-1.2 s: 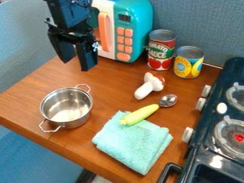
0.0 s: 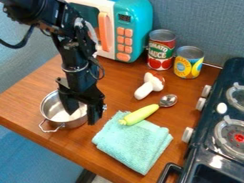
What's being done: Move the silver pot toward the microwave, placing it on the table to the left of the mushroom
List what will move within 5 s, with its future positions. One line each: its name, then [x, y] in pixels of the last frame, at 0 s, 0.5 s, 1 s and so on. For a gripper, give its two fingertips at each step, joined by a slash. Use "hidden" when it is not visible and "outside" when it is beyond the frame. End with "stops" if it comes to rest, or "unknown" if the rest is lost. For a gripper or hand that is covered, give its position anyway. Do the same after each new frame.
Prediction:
silver pot: [66, 108] [66, 108] [66, 111] [72, 90] [78, 69] [87, 71] [94, 75] [96, 78] [95, 80] stops
black robot gripper: [74, 112]/[94, 122] [77, 117]/[94, 125] [82, 118]/[87, 123] [86, 95]/[91, 99] [90, 72]/[95, 75] [98, 74]/[102, 76] [104, 80]/[108, 83] [107, 83]/[111, 87] [96, 68]/[107, 73] [80, 58]/[98, 65] [72, 71]/[91, 79]

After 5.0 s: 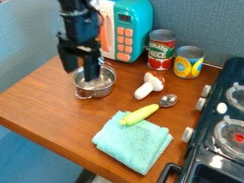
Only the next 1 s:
black robot gripper: [72, 71]/[91, 79] [94, 82]/[112, 93] [98, 84]/[116, 96]

